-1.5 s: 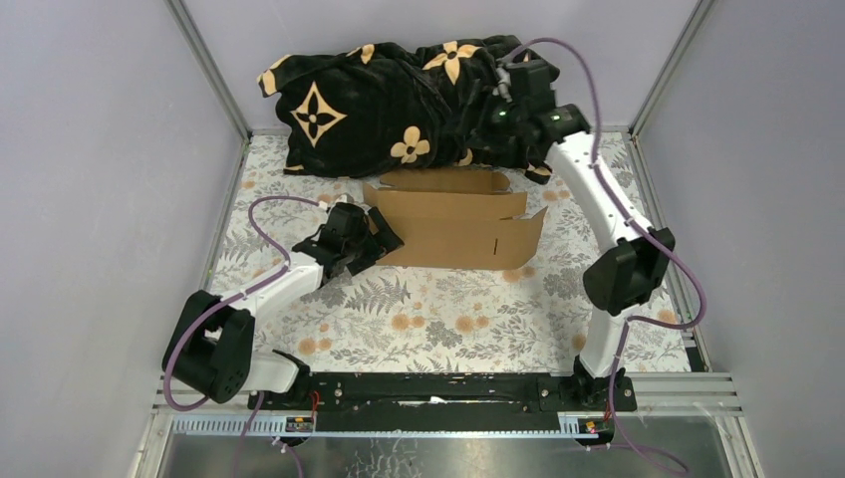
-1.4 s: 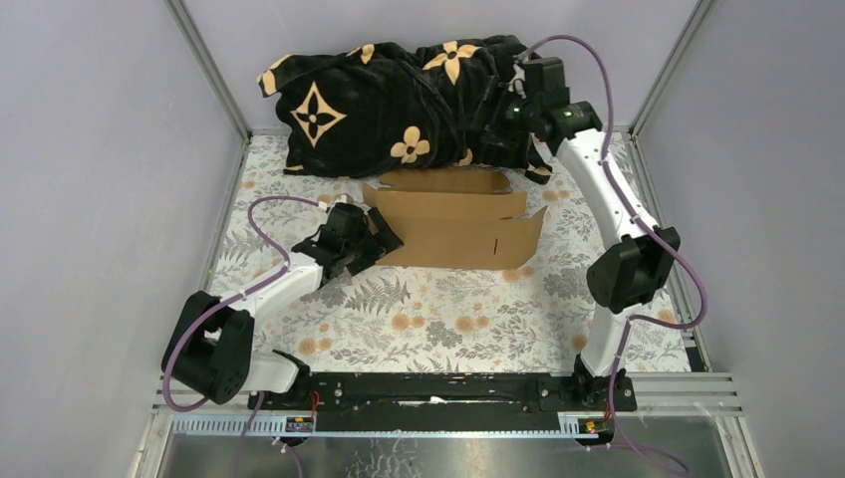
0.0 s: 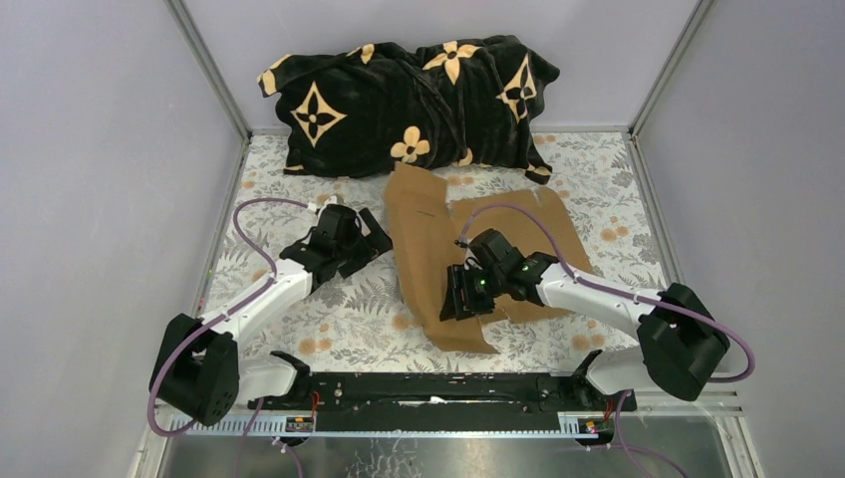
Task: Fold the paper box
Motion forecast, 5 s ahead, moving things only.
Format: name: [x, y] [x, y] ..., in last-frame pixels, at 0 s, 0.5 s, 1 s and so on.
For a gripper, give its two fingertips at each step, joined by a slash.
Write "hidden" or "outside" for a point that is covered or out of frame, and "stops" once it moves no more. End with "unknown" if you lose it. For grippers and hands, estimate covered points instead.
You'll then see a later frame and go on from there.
brown cardboard box blank: [481, 256] [484, 259] [488, 262] [491, 265] [491, 265] [497, 265] [508, 262] [510, 259] [493, 264] [468, 263] [452, 262]
robot's left gripper: [366, 261]/[393, 243] [378, 233]/[405, 214] [380, 226]/[407, 208] [376, 257]/[390, 247] [386, 264]/[403, 253] [397, 261]/[412, 252] [420, 241]/[420, 241] [423, 236]/[423, 236] [405, 227]/[405, 227] [380, 216]/[380, 216] [379, 181]/[379, 181]
robot's right gripper: [442, 317]/[457, 317] [425, 268]/[444, 270] [484, 252]/[503, 260] [485, 261]/[504, 267] [482, 264]/[501, 270] [480, 266]/[498, 273] [478, 266]/[496, 273] [477, 265]/[495, 272] [490, 236]/[509, 245] [490, 248]/[508, 257] [481, 246]/[498, 255]

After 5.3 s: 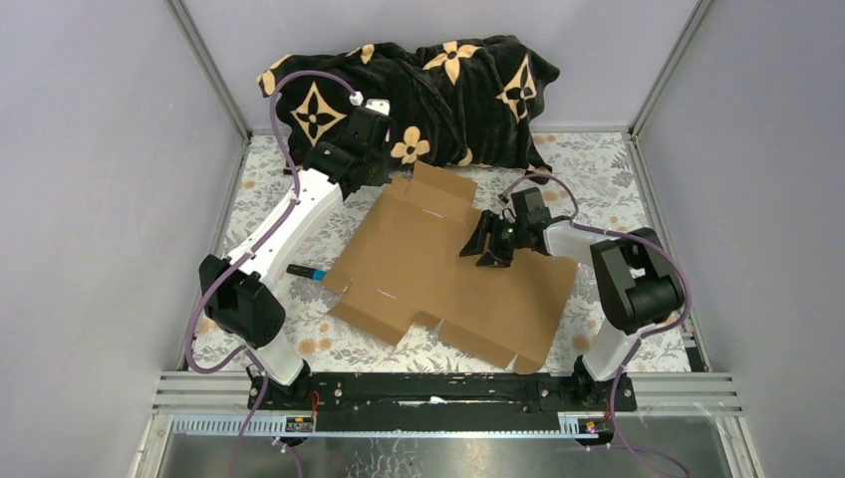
brown cardboard box blank: [449, 271] [446, 268] [443, 266] [442, 265] [442, 265] [442, 266] [443, 265] [450, 259] [455, 256] [446, 258] [428, 257]
robot's left gripper: [376, 174]/[376, 174] [323, 204]/[346, 198] [331, 227]/[359, 216] [347, 222]/[370, 210] [350, 218]/[360, 213] [354, 215]/[354, 215] [365, 209]/[365, 209] [366, 184]/[366, 184] [378, 185]/[378, 185] [368, 190]/[368, 190] [363, 173]/[363, 173]
robot's right gripper: [461, 254]/[477, 262] [446, 249]/[461, 257] [444, 248]/[458, 256] [442, 247]/[456, 255] [442, 247]/[455, 255] [440, 246]/[452, 254] [436, 246]/[450, 252] [429, 254]/[445, 251] [438, 269]/[456, 267] [441, 266]/[459, 265] [446, 246]/[464, 248]

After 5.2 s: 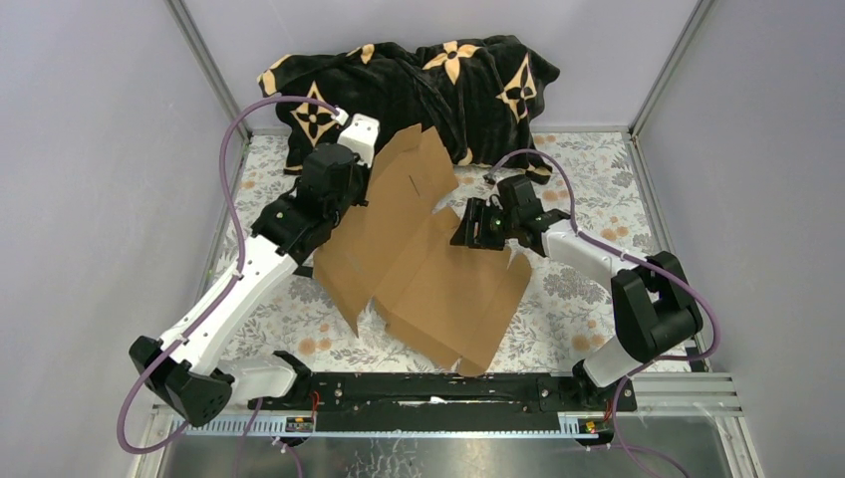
brown cardboard box blank: [420, 256] [429, 248] [447, 254] stops
robot's left gripper: [360, 172]/[360, 172] [385, 181]/[385, 181] [407, 196]/[407, 196] [412, 201]/[412, 201] [416, 204]/[416, 204] [418, 206]/[418, 206] [409, 200]/[427, 210] [388, 186]/[418, 197] [387, 196]/[418, 207] [383, 194]/[417, 206] [407, 203]/[409, 203]
robot's right gripper: [452, 241]/[470, 244] [459, 228]/[477, 233] [460, 233]/[475, 240] [449, 163]/[458, 176] [437, 158]/[446, 173] [421, 181]/[427, 187] stops

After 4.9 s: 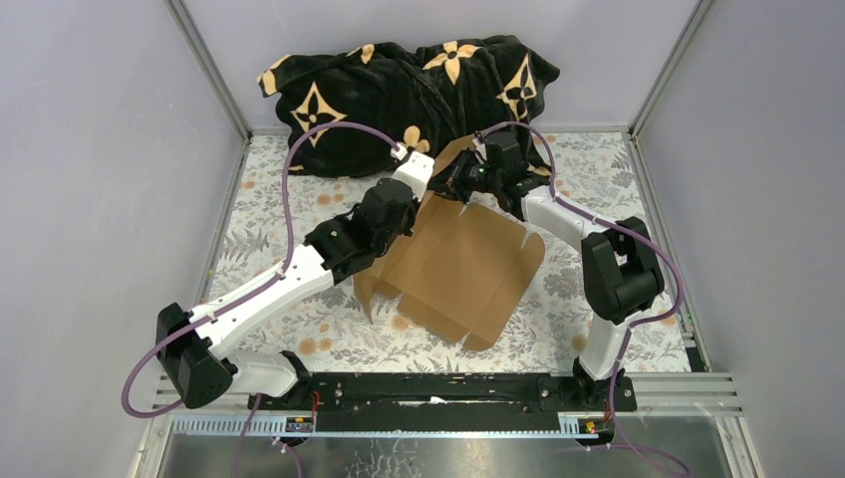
brown cardboard box blank: [450, 257] [450, 261] [451, 263] [452, 263] [452, 263] [452, 263] [452, 263] [453, 264] [456, 265] [458, 267] [466, 270]
robot's left gripper: [406, 202]/[407, 202] [395, 202]/[418, 213] [359, 217]/[400, 229] [379, 223]/[417, 239] [398, 218]/[428, 237] [398, 219]/[419, 234] [401, 227]/[407, 231] [401, 226]/[403, 227] [405, 226]/[406, 226] [399, 227]/[399, 227] [397, 229]/[397, 229]
robot's right gripper: [422, 187]/[422, 187] [422, 190]/[422, 190] [423, 193]/[423, 193] [423, 193]/[423, 193] [423, 193]/[423, 193] [422, 193]/[422, 193] [423, 194]/[423, 194] [425, 193]/[429, 203] [447, 193]/[451, 209] [483, 185]/[484, 201] [493, 172]/[494, 184]

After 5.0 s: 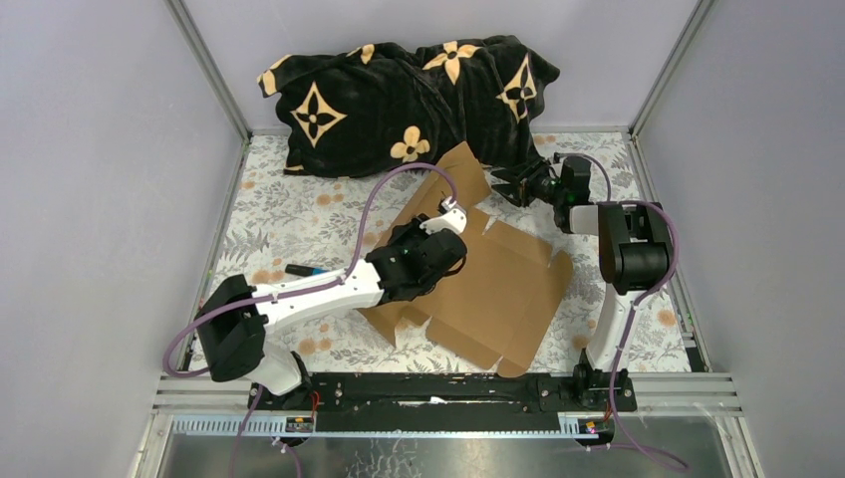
brown cardboard box blank: [466, 271] [467, 271] [452, 257] [452, 263] [453, 267] stops
robot's right gripper: [493, 172]/[494, 185] [509, 175]/[508, 187] [512, 173]/[510, 184] [512, 159]/[510, 170] [495, 160]/[495, 171] [481, 162]/[482, 172] [472, 182]/[473, 191] [471, 179]/[472, 187] [461, 182]/[461, 190] [460, 188]/[461, 198] [469, 173]/[469, 184]

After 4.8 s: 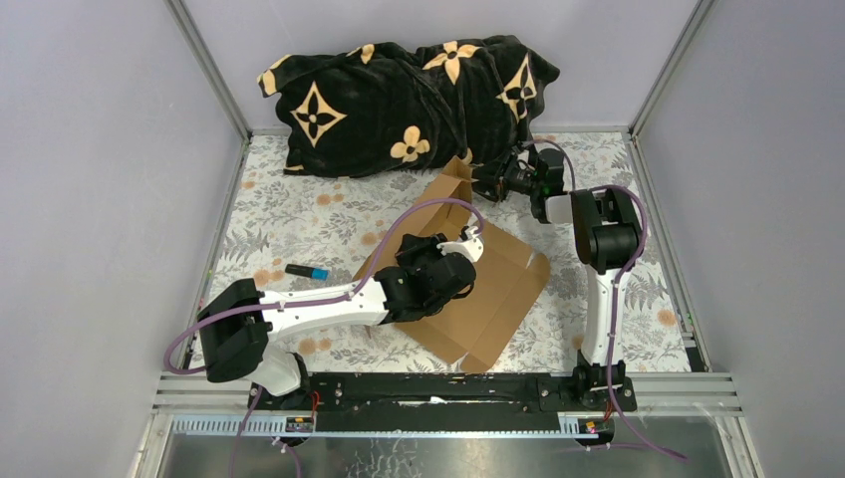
robot's right gripper: [466, 174]/[467, 185] [469, 177]/[469, 186] [471, 193]/[472, 205] [476, 193]/[479, 203] [481, 187]/[486, 193] [483, 187]/[488, 193] [486, 188]/[490, 195] [495, 184]/[498, 189] [495, 184]/[498, 187] [485, 190]/[489, 191] [478, 193]/[482, 193]

